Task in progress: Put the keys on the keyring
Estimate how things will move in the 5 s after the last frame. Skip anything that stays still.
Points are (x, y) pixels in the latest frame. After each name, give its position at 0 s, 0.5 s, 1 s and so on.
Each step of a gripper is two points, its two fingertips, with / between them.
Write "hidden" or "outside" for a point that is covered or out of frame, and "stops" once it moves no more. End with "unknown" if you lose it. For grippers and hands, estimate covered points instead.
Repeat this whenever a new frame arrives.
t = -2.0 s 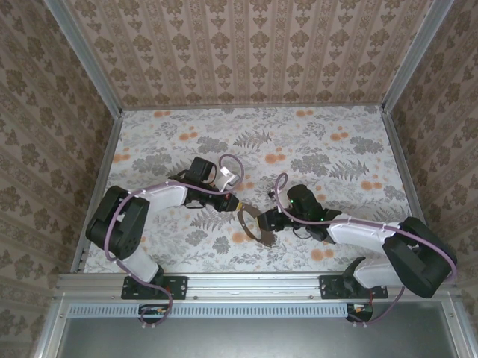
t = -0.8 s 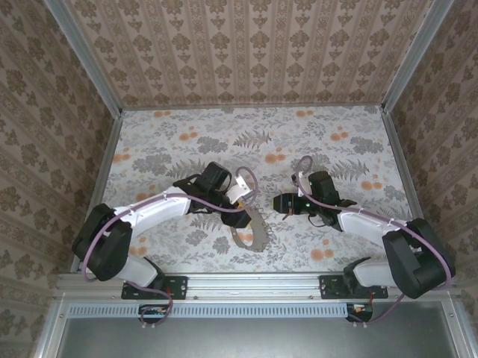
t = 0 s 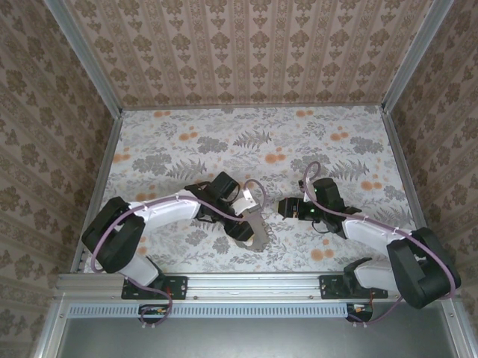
metal keyring plate with rings: (249, 229) (249, 229) (249, 229) (249, 229) (249, 227) (250, 215) (248, 207) (245, 199) (243, 192) (242, 188) (240, 185)
robot's left gripper: (247, 226)/(252, 236) (239, 208)/(246, 214) (238, 201)/(244, 206) (237, 199)/(244, 203) (235, 196)/(242, 201) (238, 193)/(242, 198) (241, 188)/(243, 195) (245, 187)/(246, 195) (245, 183)/(246, 190) (246, 183)/(247, 188) (249, 185)/(249, 185)
robot's right gripper: (278, 206)/(290, 208) (268, 209)/(275, 209) (262, 215)/(268, 214) (263, 219)/(267, 218) (264, 219)/(265, 219) (261, 203)/(261, 202) (253, 191)/(253, 191) (251, 186)/(251, 186) stops

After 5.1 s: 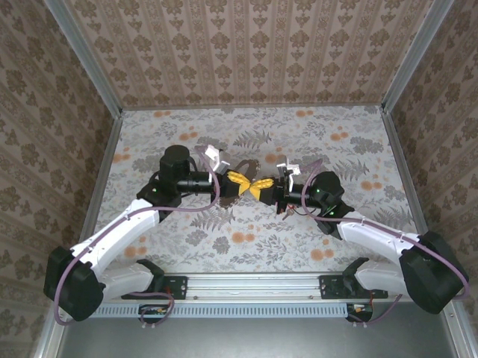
metal keyring plate with rings: (239, 185) (238, 185) (240, 190) (240, 189) (239, 189) (239, 189) (238, 189) (244, 200) (250, 212) stops
robot's left gripper: (249, 185)/(249, 185) (250, 189)/(250, 189) (250, 192)/(250, 192) (249, 185)/(249, 191) (248, 185)/(248, 190) (249, 185)/(249, 188) (249, 190)/(249, 190) (246, 197)/(246, 197) (248, 201)/(248, 201) stops
robot's right gripper: (251, 188)/(251, 187) (251, 191)/(252, 188) (251, 195)/(251, 195) (250, 190)/(250, 189) (251, 188)/(251, 188) (252, 188)/(252, 187) (252, 191)/(252, 186) (259, 199)/(262, 191) (251, 204)/(254, 195) (249, 208)/(251, 201) (248, 205)/(249, 205)

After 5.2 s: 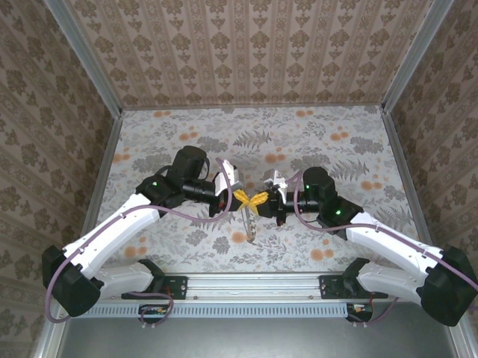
metal keyring plate with rings: (247, 213) (249, 213) (250, 206) (248, 203) (246, 201) (245, 201) (248, 206) (250, 208) (251, 208) (253, 210) (254, 212)
robot's left gripper: (248, 202)/(248, 203) (244, 194)/(245, 203) (245, 192)/(246, 198) (246, 190)/(246, 196) (247, 192)/(247, 194) (246, 195)/(246, 195) (245, 200)/(245, 200) (244, 202)/(244, 202) stops
robot's right gripper: (248, 205)/(249, 205) (250, 198)/(250, 197) (250, 190)/(250, 189) (250, 190)/(250, 190) (249, 193)/(249, 192) (248, 195)/(248, 192) (250, 202)/(251, 196) stops

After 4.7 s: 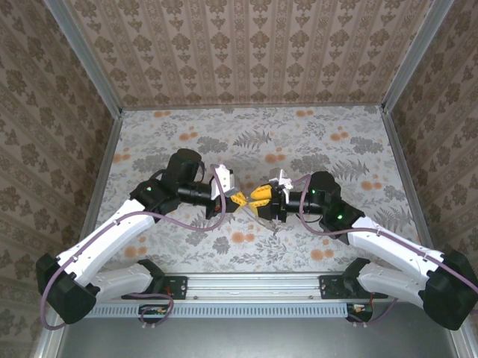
metal keyring plate with rings: (257, 211) (252, 213) (249, 213) (250, 214) (249, 214) (248, 212) (246, 210) (248, 209) (247, 206) (247, 207) (248, 210)
robot's right gripper: (249, 204)/(251, 196) (249, 203)/(251, 196) (249, 202)/(249, 201) (249, 204)/(249, 203) (249, 205)/(249, 202) (266, 200)/(280, 184) (290, 204)/(307, 202) (294, 207)/(305, 208) (293, 209)/(302, 210) stops

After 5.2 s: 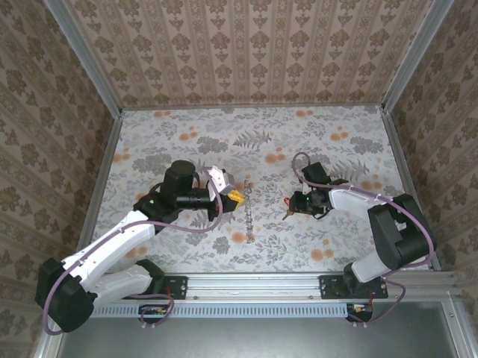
key with red tag: (288, 208) (285, 209) (282, 210) (282, 208) (281, 198) (264, 204) (257, 209) stops
robot's right gripper: (291, 208)/(298, 209) (286, 207)/(292, 207) (282, 208)/(286, 209) (285, 208)/(285, 208) (280, 189)/(280, 188) (265, 199)/(265, 198) (258, 203)/(258, 203) stops

